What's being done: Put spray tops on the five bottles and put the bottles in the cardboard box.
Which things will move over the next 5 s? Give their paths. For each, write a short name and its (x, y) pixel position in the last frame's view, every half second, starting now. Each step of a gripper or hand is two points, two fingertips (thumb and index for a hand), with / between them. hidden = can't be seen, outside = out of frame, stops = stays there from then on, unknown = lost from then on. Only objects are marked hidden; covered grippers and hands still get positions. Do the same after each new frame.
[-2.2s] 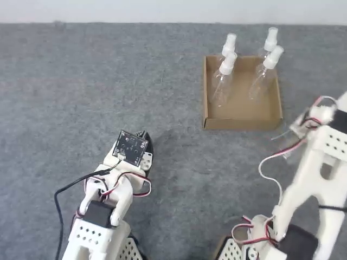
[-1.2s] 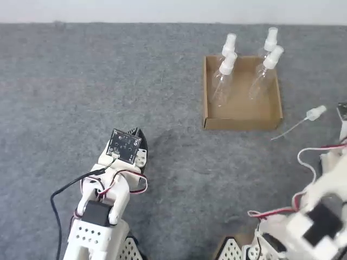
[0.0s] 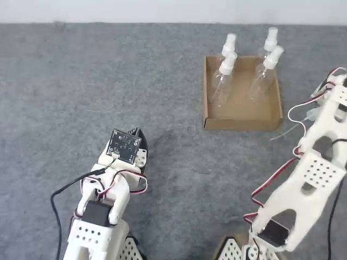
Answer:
white spray top: (309, 118) (311, 120) (316, 120) (265, 135) (214, 149) (175, 156) (165, 158) (165, 158) (165, 158) (160, 158) (151, 156)
left gripper: (136, 127)/(139, 128) (136, 127)/(139, 128) (136, 127)/(139, 128) (130, 131)/(134, 133) (125, 136)/(129, 137) (124, 136)/(128, 138) (123, 134)/(128, 135) (134, 134)/(142, 136) (152, 139)/(165, 143) (160, 143)/(170, 146) (155, 140)/(162, 143)
right gripper: (314, 106)/(327, 116) (313, 107)/(322, 114) (317, 108)/(325, 113) (262, 122)/(270, 123) (207, 137)/(215, 134) (170, 144)/(179, 142) (187, 138)/(199, 135) (243, 142)/(257, 143) (306, 158)/(320, 166) (328, 162)/(345, 174) (329, 162)/(345, 174)

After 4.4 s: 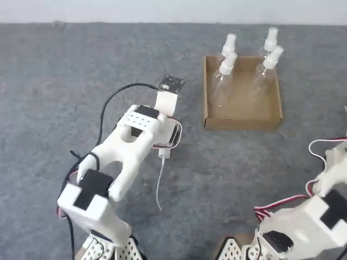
white spray top: (163, 158) (152, 157) (146, 155) (138, 156) (133, 155) (136, 151) (140, 148) (142, 152) (140, 150) (127, 133) (92, 90)
left gripper: (160, 142)/(172, 146) (156, 141)/(164, 145) (149, 139)/(156, 142) (141, 142)/(149, 146) (136, 144)/(143, 148) (139, 141)/(146, 146) (144, 137)/(151, 141) (144, 141)/(151, 145) (143, 139)/(150, 143) (130, 120)/(138, 124) (88, 74)/(101, 74)
right gripper: (330, 162)/(345, 174) (328, 162)/(344, 174) (330, 162)/(345, 173) (328, 159)/(344, 170) (326, 157)/(344, 167) (325, 157)/(343, 167) (324, 152)/(342, 162) (319, 148)/(338, 159) (320, 153)/(339, 163) (306, 129)/(325, 134) (222, 118)/(243, 109)

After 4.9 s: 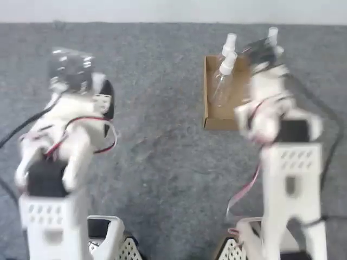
white spray top: (94, 95) (84, 71) (95, 67) (119, 87) (137, 105) (146, 114) (151, 115) (155, 123) (179, 96) (170, 92) (161, 87)
clear plastic bottle: (252, 114) (173, 140) (150, 149) (152, 148) (156, 146) (158, 144) (158, 144) (159, 147) (182, 126) (174, 120) (166, 114)
left gripper: (95, 80)/(107, 80) (69, 55)/(85, 52) (77, 48)/(93, 43) (108, 69)/(122, 65) (130, 90)/(143, 88) (135, 95)/(151, 96) (120, 82)/(139, 82) (133, 88)/(151, 90) (114, 101)/(139, 103) (129, 111)/(157, 122) (143, 121)/(176, 142)
right gripper: (242, 110)/(263, 104) (158, 143)/(178, 126) (136, 152)/(155, 132) (137, 150)/(156, 130) (145, 149)/(162, 130) (147, 145)/(166, 128) (146, 140)/(167, 128) (147, 144)/(167, 130) (168, 116)/(192, 108) (157, 111)/(182, 103) (147, 107)/(172, 97)

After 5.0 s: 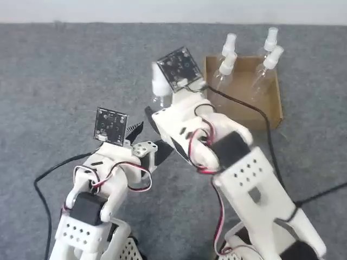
white spray top: (161, 87) (202, 93) (260, 82) (257, 83) (255, 86) (254, 89) stops
clear plastic bottle: (166, 114) (201, 113) hidden hidden hidden (250, 106) stops
left gripper: (143, 121)/(176, 142) (142, 123)/(177, 133) (133, 124)/(163, 128) (124, 118)/(128, 118) stops
right gripper: (147, 107)/(172, 97) (181, 101)/(207, 93) (246, 93)/(268, 92) (241, 94)/(264, 93) (240, 96)/(262, 96) (239, 99)/(262, 98) (239, 98)/(267, 98) (238, 97)/(268, 97) (240, 94)/(270, 93) (244, 86)/(272, 85) (252, 88)/(279, 88)

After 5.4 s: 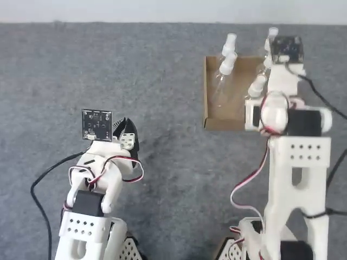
left gripper: (124, 118)/(128, 118) (123, 119)/(127, 119) (122, 124)/(126, 125) (126, 147)/(130, 148) (126, 164)/(130, 165) stops
right gripper: (256, 111)/(282, 112) (250, 137)/(270, 136) (245, 160)/(259, 157) (243, 170)/(250, 169) (246, 175)/(251, 175) (246, 179)/(250, 178) stops

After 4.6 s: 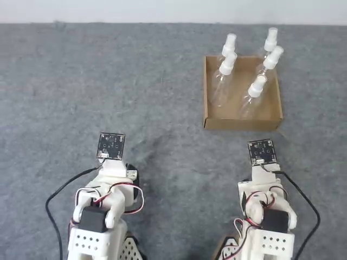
white spray top: (255, 90) (255, 90) hidden hidden hidden (190, 144) (200, 160) (207, 170) hidden (207, 170) hidden
clear plastic bottle: (250, 106) (250, 106) (250, 106) hidden hidden (246, 101) (245, 96) (245, 99) (247, 111) stops
white spray top: (227, 67) (227, 67) (227, 67) hidden hidden (186, 128) (191, 135) (194, 139) hidden hidden hidden
clear plastic bottle: (221, 90) (221, 90) (221, 90) (222, 91) (222, 92) (223, 95) hidden hidden (217, 142) hidden (223, 180)
white spray top: (229, 48) (229, 48) (229, 48) hidden hidden (232, 49) hidden hidden (191, 123) hidden (173, 152)
clear plastic bottle: (222, 72) (222, 72) (222, 72) (222, 72) (223, 72) (223, 71) hidden hidden (220, 127) (220, 138) (217, 141)
white spray top: (271, 43) (271, 43) (271, 43) (277, 36) (288, 66) (301, 138) hidden hidden (291, 139) stops
clear plastic bottle: (262, 66) (262, 66) hidden hidden (262, 66) (260, 67) (255, 68) (246, 70) (239, 68) (280, 105) (290, 148)
white spray top: (271, 61) (271, 61) (271, 61) (273, 49) (286, 75) (311, 146) hidden hidden (300, 149) (300, 149) (307, 153)
clear plastic bottle: (260, 83) (260, 83) hidden hidden hidden (253, 82) (251, 81) (249, 82) (250, 83) (252, 76) (251, 77)
hand on the left: outside outside (261, 57)/(246, 23) (253, 50)/(244, 25) (233, 66)/(227, 45) (202, 105)/(196, 82) (223, 78)/(218, 48) (224, 59)/(212, 24) (197, 100)/(166, 84) (182, 90)/(153, 78) (190, 111)/(164, 100)
hand on the right: outside outside (282, 55)/(271, 16) (278, 49)/(270, 27) (289, 77)/(280, 64) (314, 139)/(299, 122) (269, 111)/(262, 78) (237, 91)/(230, 53) (235, 77)/(238, 51) (288, 114)/(288, 90) (276, 89)/(261, 66)

